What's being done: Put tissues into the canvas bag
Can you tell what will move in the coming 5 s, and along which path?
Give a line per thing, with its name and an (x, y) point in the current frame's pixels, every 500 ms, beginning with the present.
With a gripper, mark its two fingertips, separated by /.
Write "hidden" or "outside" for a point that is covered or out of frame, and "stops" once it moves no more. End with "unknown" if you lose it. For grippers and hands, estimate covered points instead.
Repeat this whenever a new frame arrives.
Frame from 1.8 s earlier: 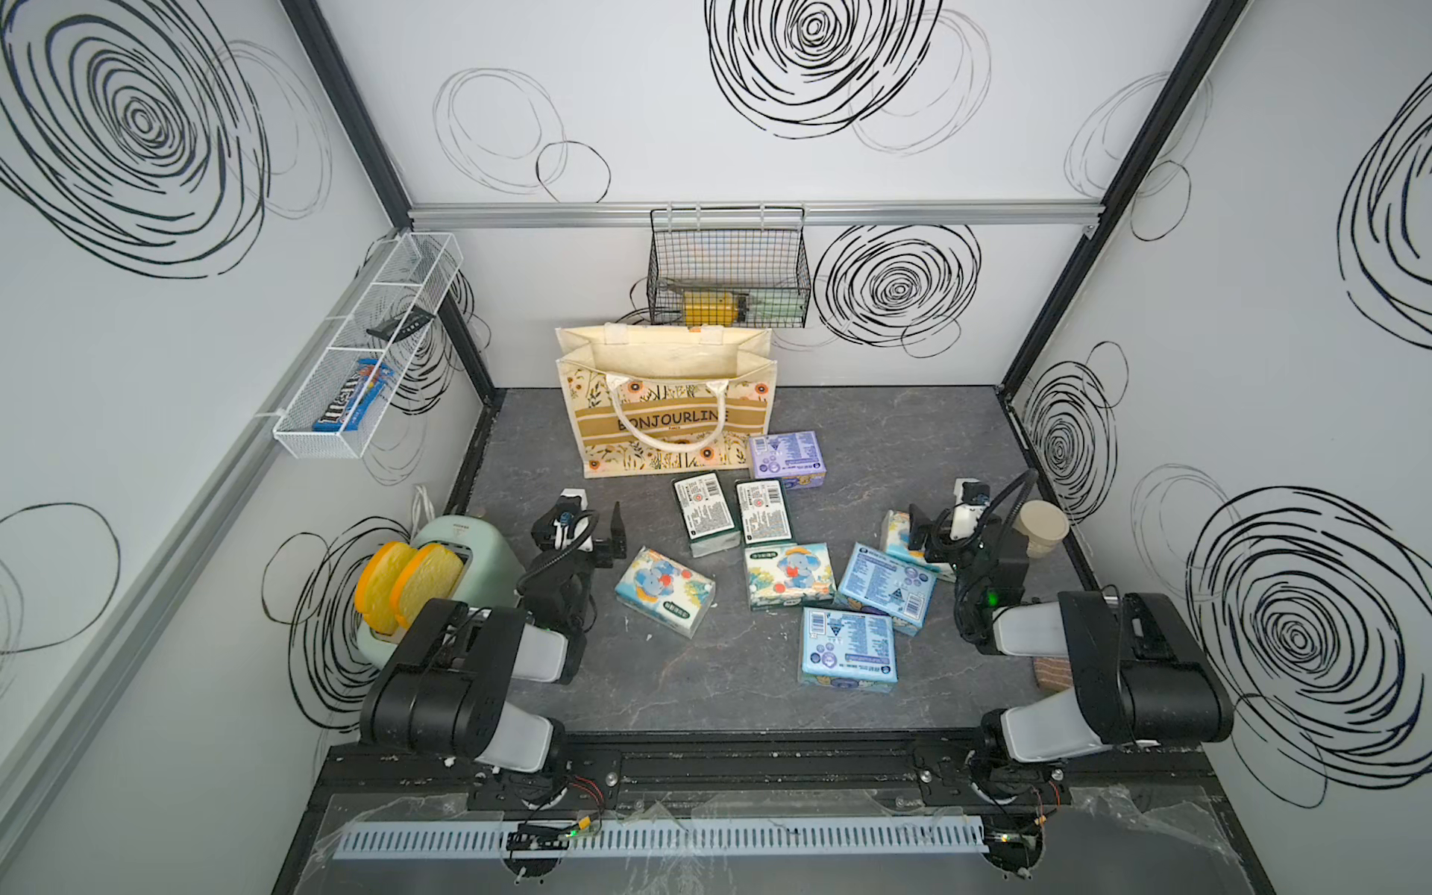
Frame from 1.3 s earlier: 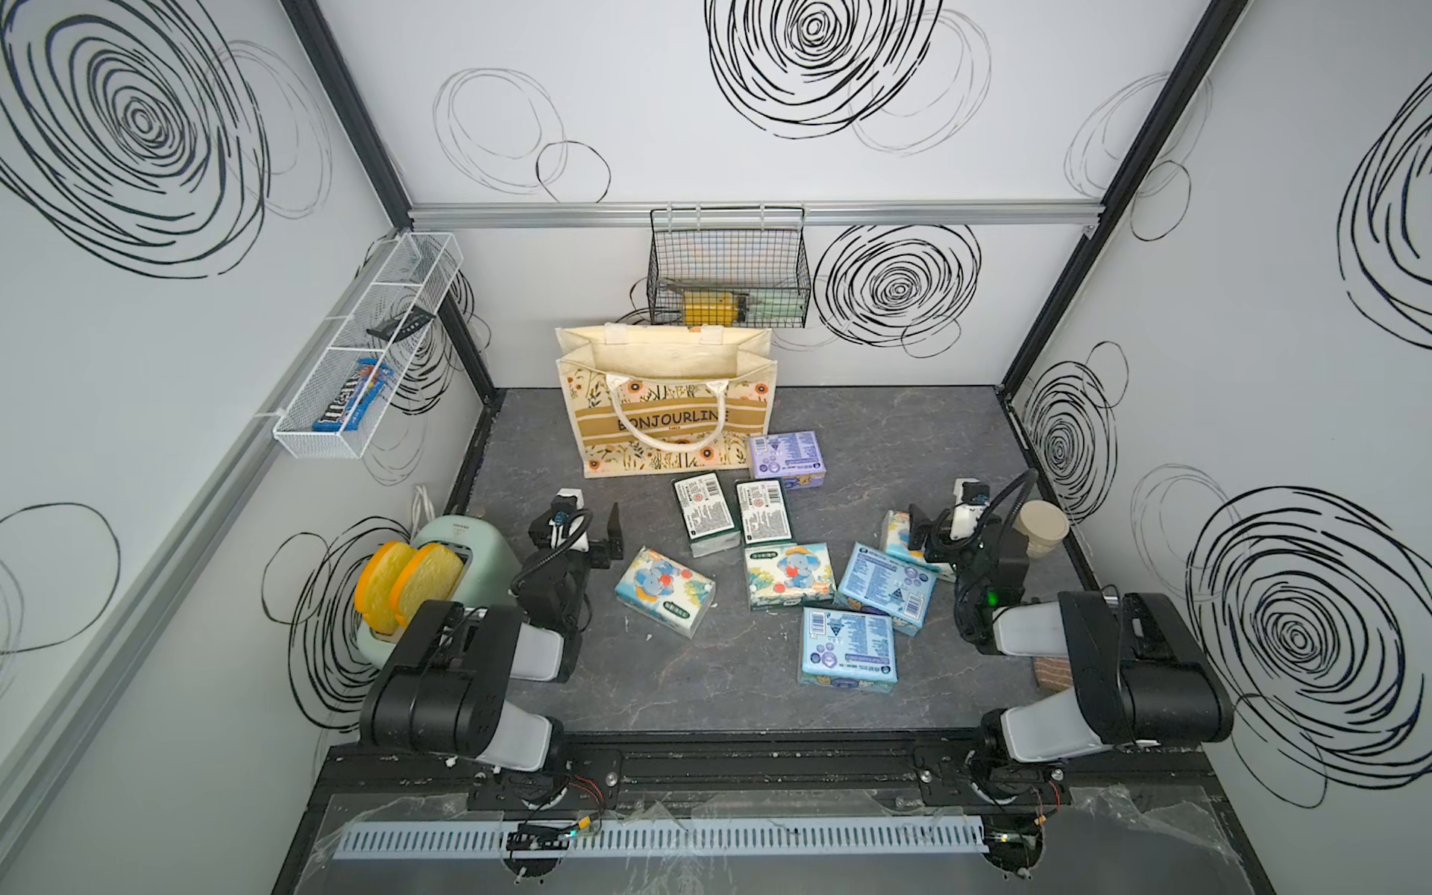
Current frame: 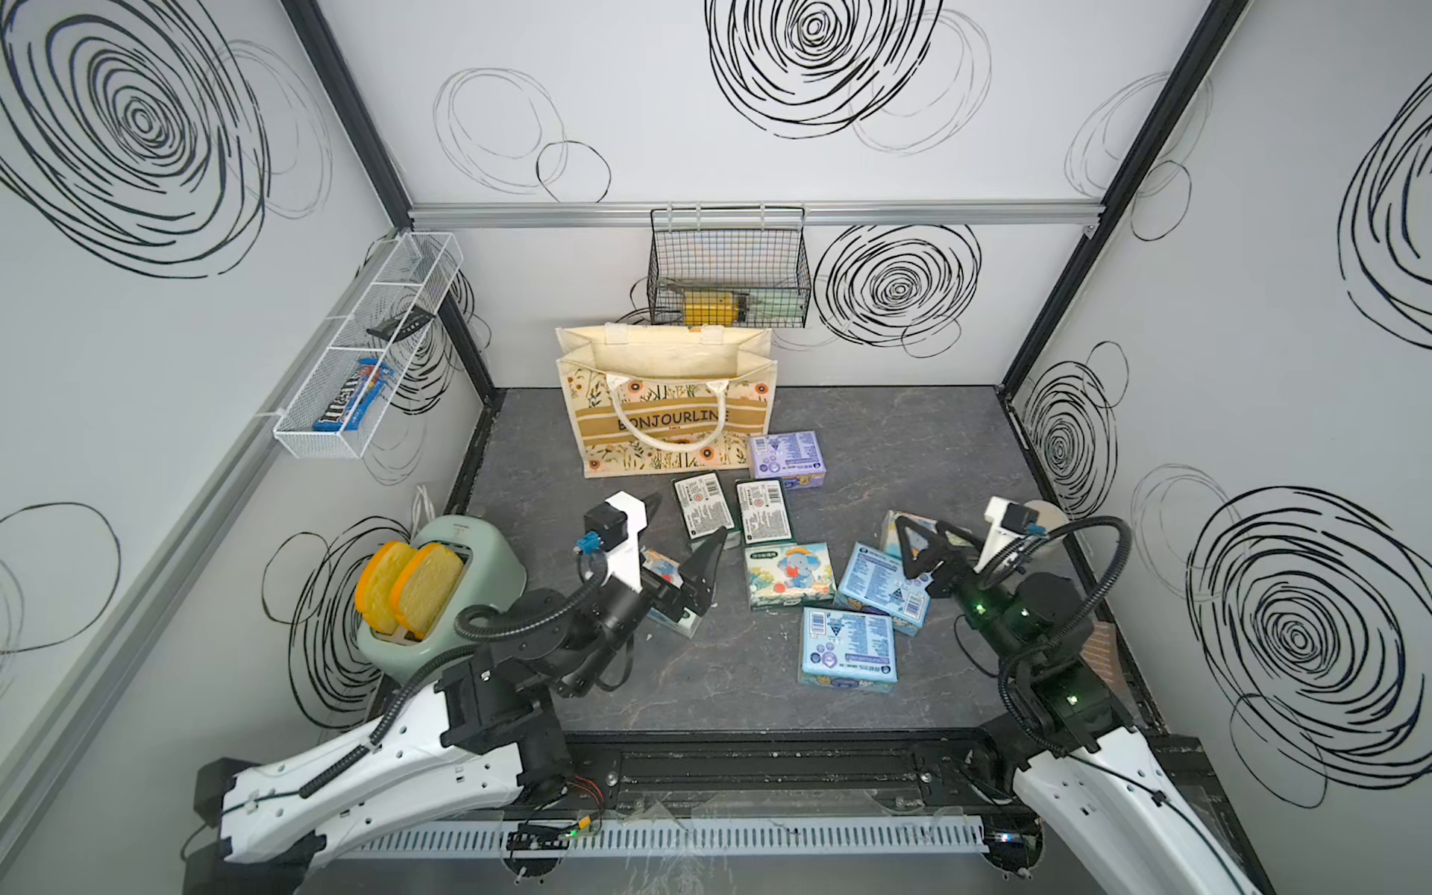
light blue tissue pack: (848, 649) (848, 649) (848, 649) (848, 649) (848, 649) (840, 648) (826, 647) (818, 645) stops
robot's left gripper: (659, 494)/(723, 526) (582, 493)/(651, 506) (621, 533)/(677, 548) (639, 520)/(686, 518) (752, 633)/(800, 671) (776, 639)/(795, 650) (780, 650)/(801, 663) (764, 644)/(784, 655) stops
robot's right gripper: (896, 519)/(934, 524) (798, 627)/(844, 601) (813, 635)/(861, 619) (844, 623)/(897, 634) (856, 637)/(908, 654) (845, 643)/(889, 657) (831, 655)/(866, 664) (829, 655)/(857, 658) (834, 645)/(865, 654) (841, 623)/(867, 636) (842, 638)/(877, 663)

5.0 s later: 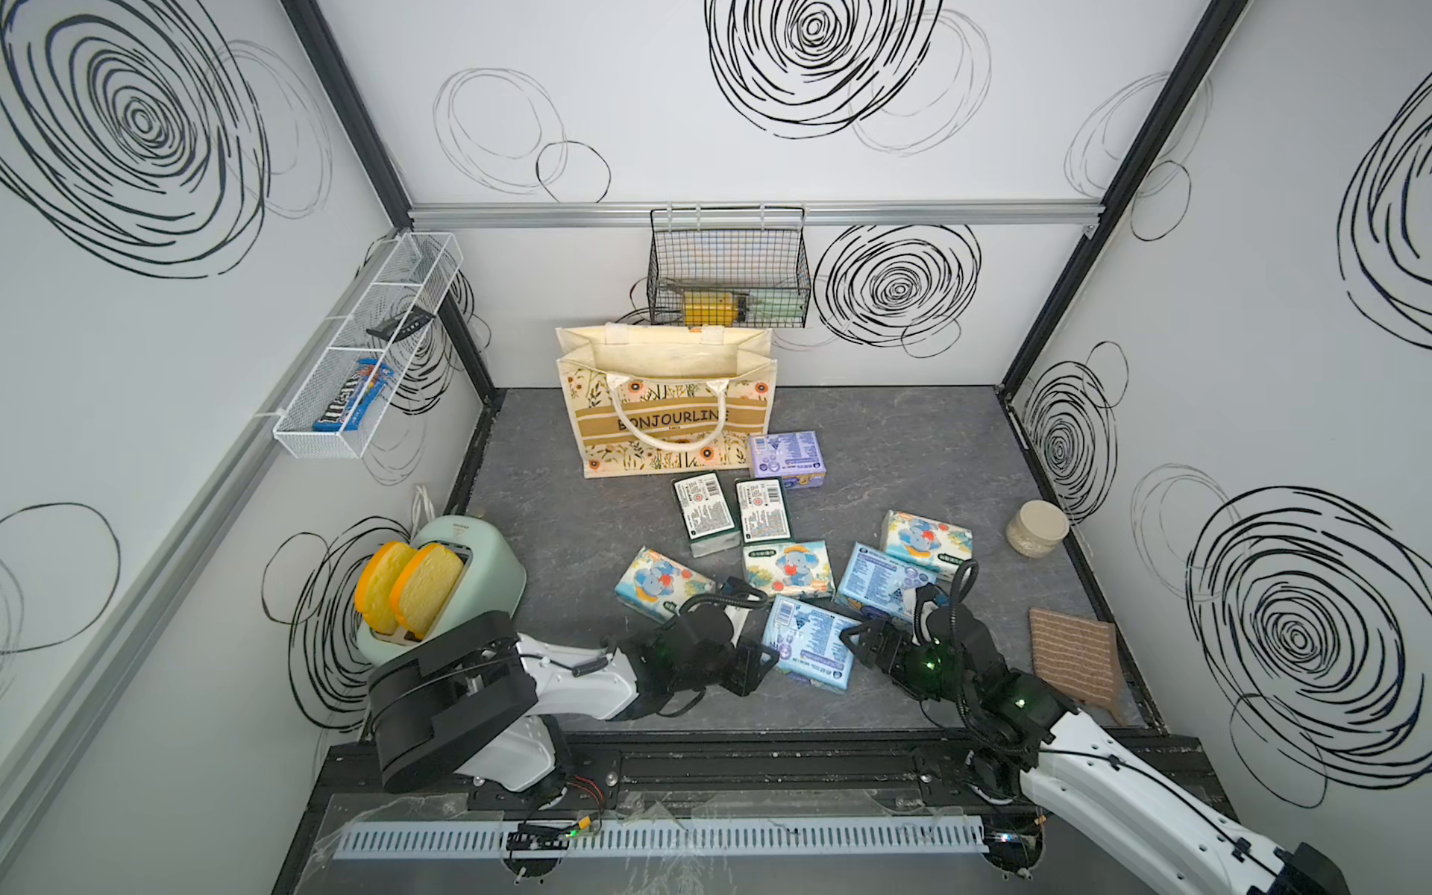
light blue tissue pack: (808, 642) (809, 642) (809, 642) (811, 642) (813, 646) (819, 648) (828, 634) (835, 615) stops
robot's left gripper: (759, 649)/(777, 657) (759, 649)/(777, 657) (759, 649)/(777, 657) (762, 651)/(780, 659) (763, 653)/(782, 661) (749, 657)/(779, 671) (704, 574)/(750, 590) (663, 510)/(710, 514) (590, 424)/(634, 401) (579, 400)/(610, 368) (604, 379)/(618, 360)
robot's right gripper: (842, 638)/(877, 663) (830, 644)/(859, 664) (825, 640)/(851, 661) (821, 642)/(844, 655) (815, 666)/(835, 667) (816, 676)/(830, 674) (828, 662)/(840, 660) (834, 641)/(846, 639) stops

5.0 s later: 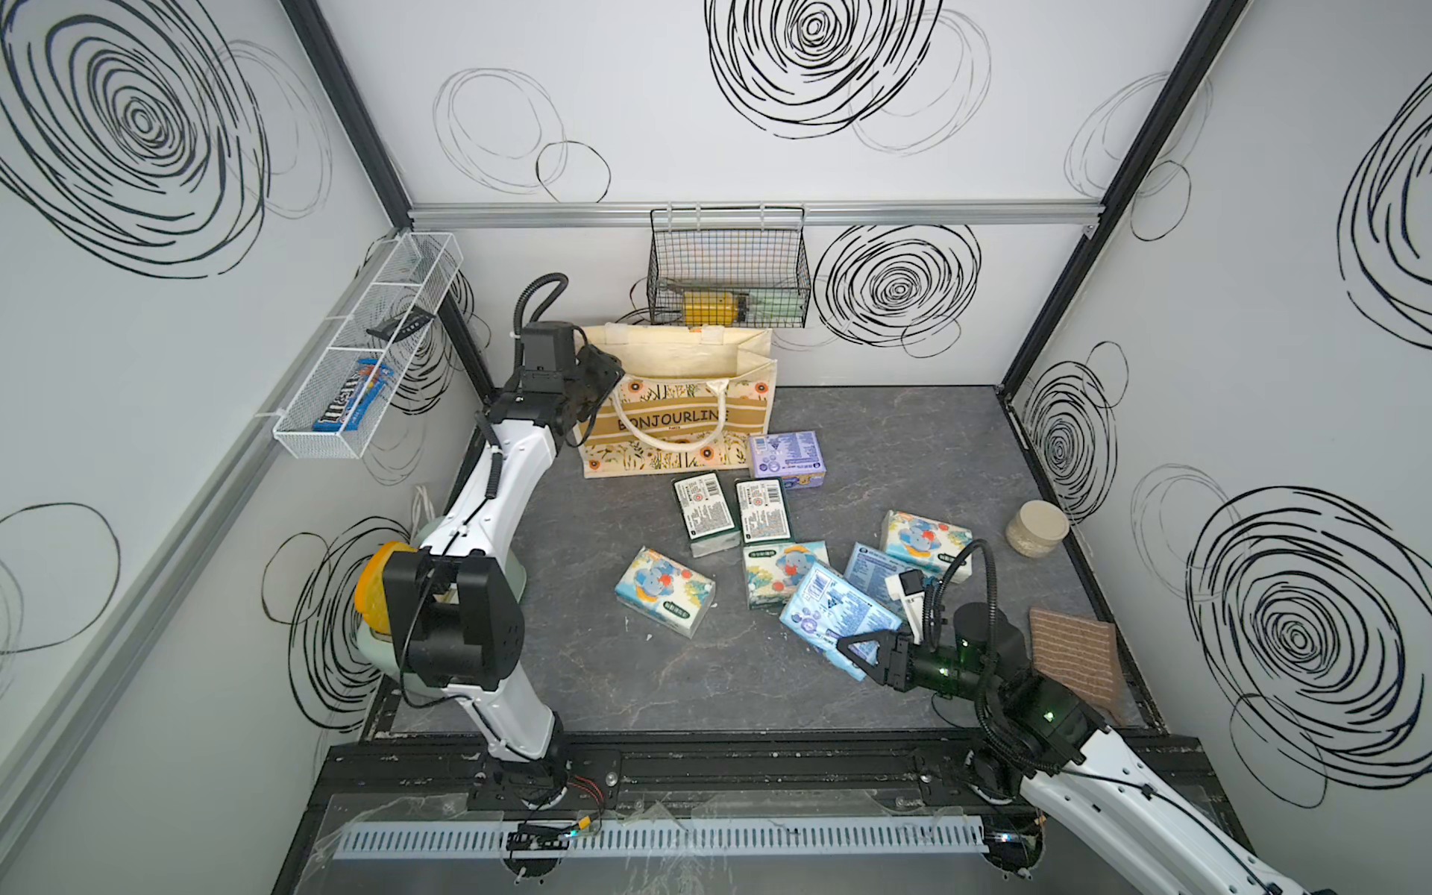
canvas tote bag: (667, 401) (678, 423) (689, 445) (697, 461) (697, 465) (699, 468) (703, 472) stops
light blue tissue pack: (839, 618) (805, 571) (772, 525) (746, 491) (733, 484) (733, 508) (722, 605) (689, 714) (691, 734) (687, 705) (681, 666)
purple tissue pack: (785, 459) hidden hidden hidden (814, 494) stops
multicoloured tissue pack: (788, 571) (791, 586) (795, 602) (797, 614) stops
green and white tissue pack: (763, 512) (767, 525) (772, 538) (775, 549) stops
robot's left gripper: (604, 379)/(618, 360) (620, 386)/(621, 384) (636, 434)/(638, 433) (647, 475)/(649, 475) (648, 482)/(649, 481) stops
robot's right gripper: (838, 646)/(848, 644) (841, 632)/(852, 629) (802, 548)/(816, 535) (760, 519)/(781, 498) (754, 505)/(781, 471) (771, 485)/(829, 441) (772, 529)/(819, 491) (775, 552)/(816, 519) (767, 570)/(792, 548) (774, 849)/(778, 825) (681, 744)/(683, 742)

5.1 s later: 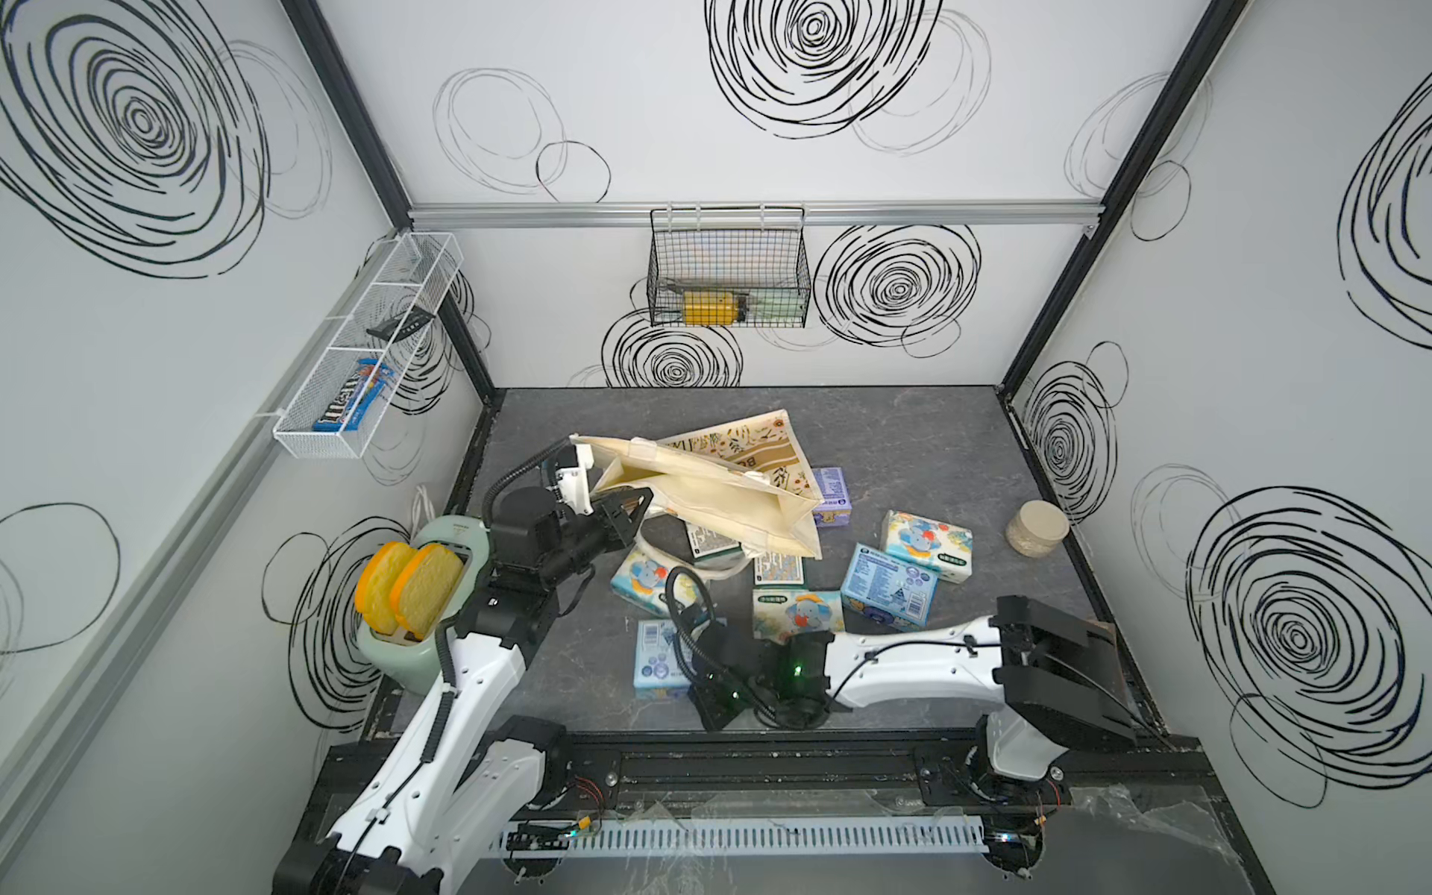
robot's left gripper: (650, 494)/(652, 493) (649, 499)/(651, 498) (650, 509)/(651, 509) (649, 527)/(650, 527) (641, 545)/(655, 542) (584, 448)/(627, 451) (667, 438)/(694, 469) (626, 436)/(653, 469) (638, 442)/(657, 466) (637, 443)/(641, 446) (615, 425)/(619, 427)
robot's right gripper: (690, 697)/(692, 695) (762, 531)/(795, 512) (736, 510)/(763, 477) (735, 457)/(738, 454) (727, 376)/(730, 373) (729, 421)/(733, 418) (732, 423)/(735, 420) (732, 426)/(735, 423) (734, 426)/(737, 423) (712, 400)/(740, 375) (779, 488)/(825, 454)

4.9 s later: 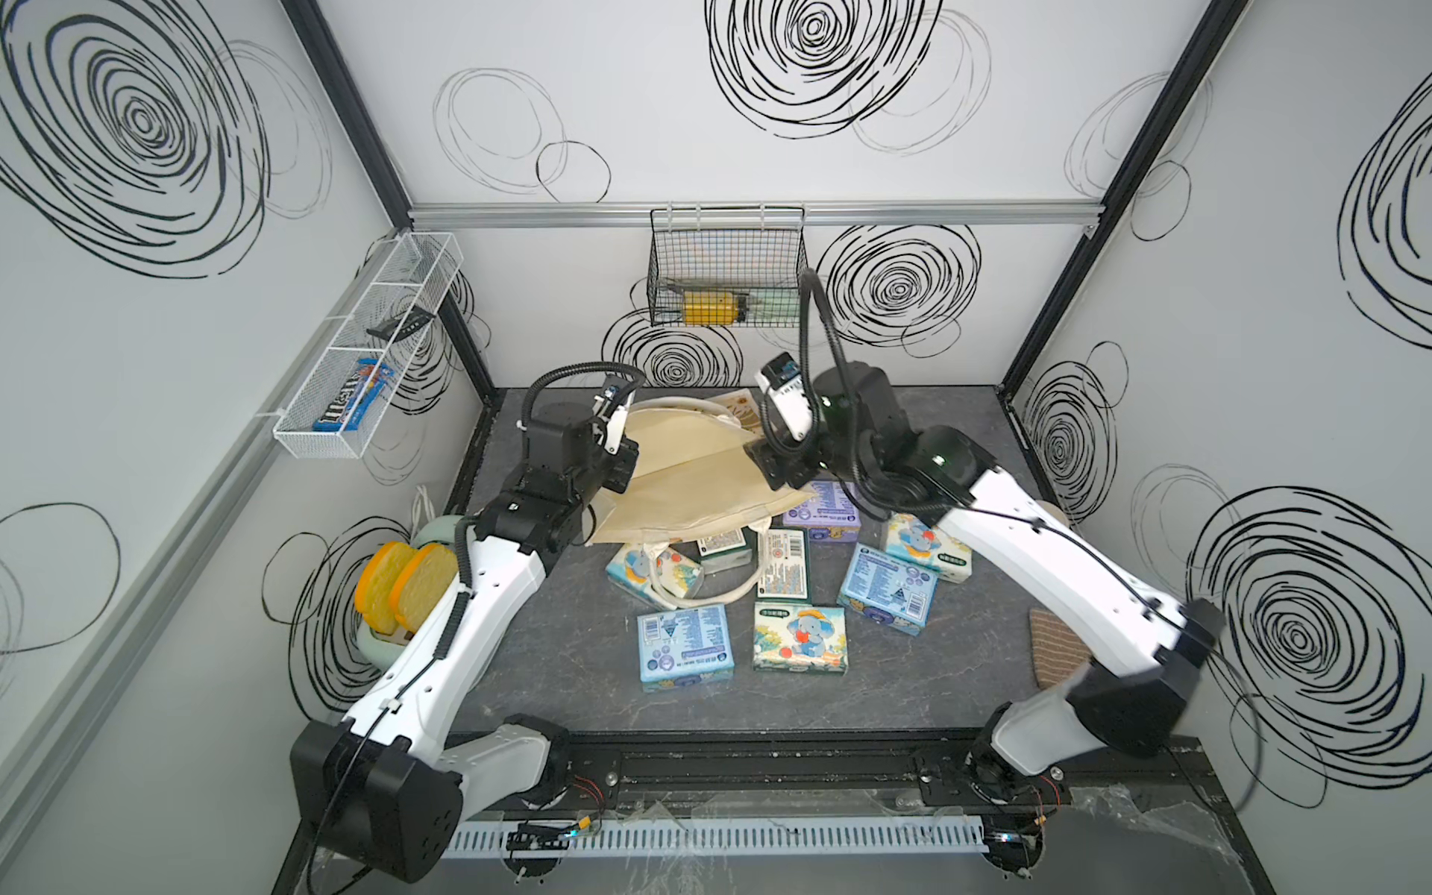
light blue tissue pack: (685, 647) (685, 647) (685, 647) (683, 645) (679, 641) (678, 654) (678, 672) (680, 686) (688, 681) (696, 677) (705, 680)
robot's right gripper: (748, 447)/(795, 413) (797, 687)/(830, 649) (718, 699)/(729, 660) (703, 692)/(704, 661) (700, 670)/(700, 661) (700, 650)/(700, 647) (702, 651)/(720, 590) (692, 738)/(711, 669) (690, 722)/(703, 683) (698, 687)/(712, 655) (713, 625)/(749, 566)

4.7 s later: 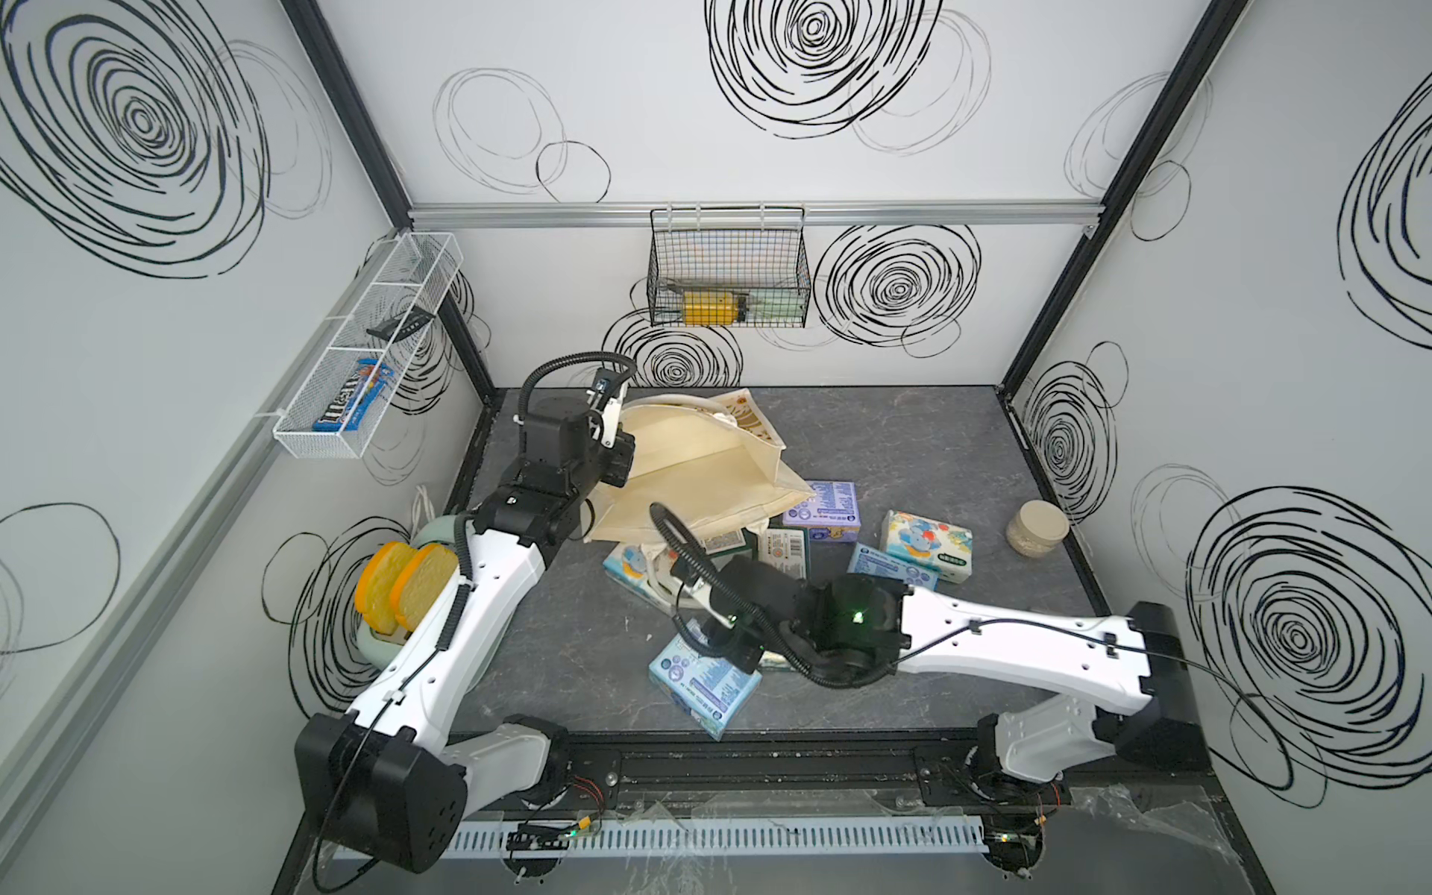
light blue tissue pack: (705, 680) (705, 680) (705, 680) (698, 687) (700, 687) (709, 533) (682, 465) (687, 459) (687, 457) (690, 457) (705, 461)
robot's left gripper: (613, 424)/(617, 426) (613, 425)/(618, 426) (614, 425)/(619, 427) (614, 425)/(619, 427) (614, 425)/(619, 427) (614, 425)/(619, 427) (614, 425)/(619, 427) (614, 426)/(618, 428) (614, 426)/(619, 428) (607, 390)/(612, 391) (588, 379)/(593, 380)
robot's right gripper: (703, 620)/(719, 594) (735, 657)/(767, 609) (711, 669)/(739, 636) (710, 684)/(723, 667) (717, 673)/(720, 669) (732, 528)/(736, 525) (715, 464)/(750, 444) (792, 527)/(834, 521) (759, 495)/(782, 502) (764, 465)/(765, 466) (789, 444)/(791, 446)

